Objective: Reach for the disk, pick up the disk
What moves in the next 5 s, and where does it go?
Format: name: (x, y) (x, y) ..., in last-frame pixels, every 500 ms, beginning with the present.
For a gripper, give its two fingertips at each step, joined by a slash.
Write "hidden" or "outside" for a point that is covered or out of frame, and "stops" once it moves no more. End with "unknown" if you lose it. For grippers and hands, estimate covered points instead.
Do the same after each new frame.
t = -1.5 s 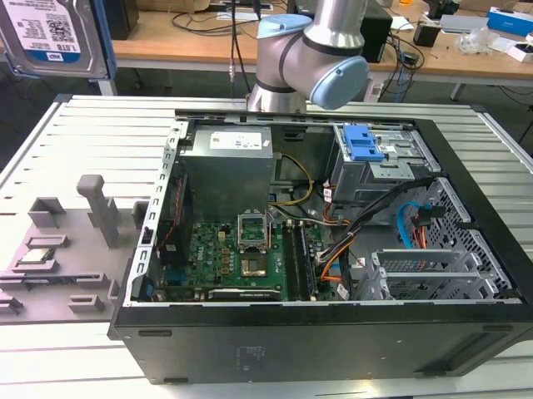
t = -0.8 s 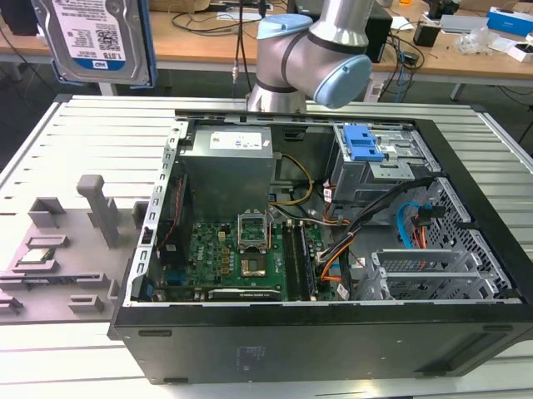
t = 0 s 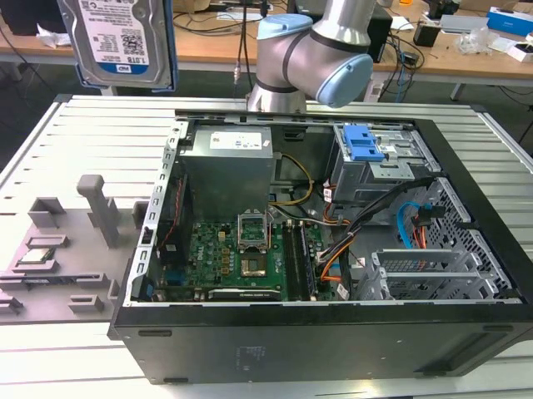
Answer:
hard disk in blue caddy: (117, 22) (135, 25) (153, 27) (169, 28) (193, 29) (217, 31) (231, 32) (252, 33) (270, 34) (287, 35) (305, 36)

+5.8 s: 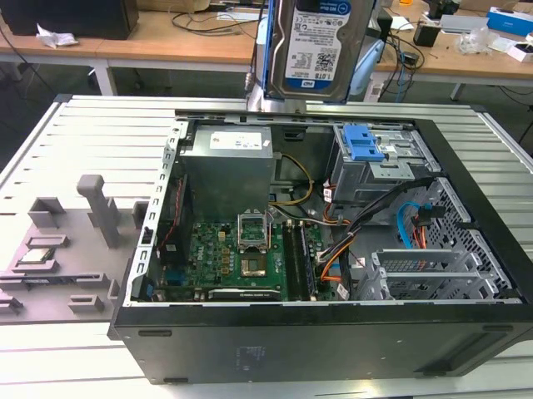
hard disk in blue caddy: (316, 37) (318, 40) (320, 44) (321, 47) (323, 51) (325, 55) (327, 59) (330, 63) (331, 66) (334, 70) (336, 74)
black robot gripper: (307, 12)/(305, 3) (309, 14)/(306, 5) (310, 18)/(308, 8) (312, 22)/(310, 11) (314, 26)/(311, 15) (315, 30)/(313, 19) (317, 35)/(314, 24) (319, 40)/(316, 28) (321, 43)/(317, 32) (322, 48)/(319, 36) (324, 53)/(321, 40)

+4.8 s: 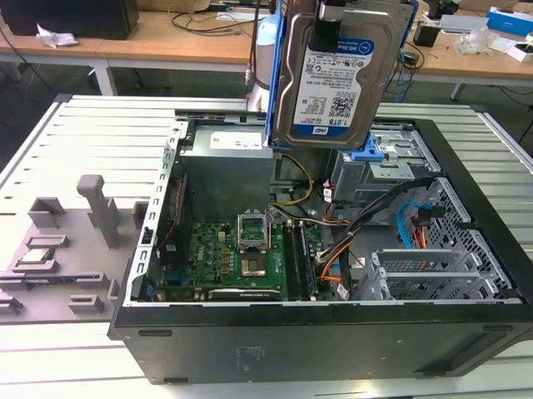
hard disk in blue caddy: (335, 72) (337, 76) (339, 80) (341, 86) (343, 90) (345, 95) (347, 100) (349, 106) (351, 111) (354, 118) (356, 125)
black robot gripper: (323, 51)/(320, 38) (325, 56)/(322, 44) (327, 61)/(324, 48) (329, 67)/(325, 54) (331, 72)/(327, 59) (333, 78)/(329, 64) (335, 84)/(330, 70) (336, 90)/(332, 76) (338, 96)/(333, 82) (341, 104)/(336, 89) (343, 112)/(338, 96)

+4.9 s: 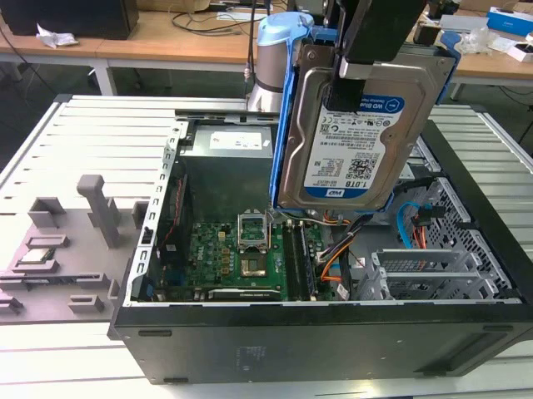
hard disk in blue caddy: (356, 123) (360, 134) (370, 142) (388, 146) (406, 150) (424, 154) (443, 157) (466, 158) (476, 158) (483, 162) (486, 171)
black robot gripper: (342, 110)/(337, 94) (346, 122)/(341, 105) (357, 131)/(351, 114) (378, 136)/(370, 119) (398, 141)/(389, 124) (419, 147)/(408, 129) (441, 150)/(429, 132) (466, 151)/(453, 134) (478, 152)/(464, 134) (486, 156)/(472, 139) (489, 166)/(475, 149)

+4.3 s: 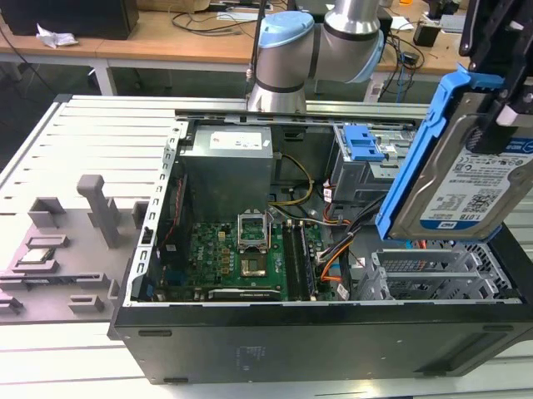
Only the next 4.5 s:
hard disk in blue caddy: (482, 159) (485, 168) (487, 177) (489, 185) (492, 190) (494, 192) (495, 196) (495, 199) (489, 202) (484, 205)
black robot gripper: (485, 152)/(471, 135) (488, 162)/(474, 145) (491, 172)/(476, 155) (493, 181)/(479, 164) (496, 187)/(481, 170) (497, 191)/(483, 173) (498, 194)/(484, 177) (497, 198)/(483, 180) (491, 201)/(477, 184) (485, 205)/(472, 187)

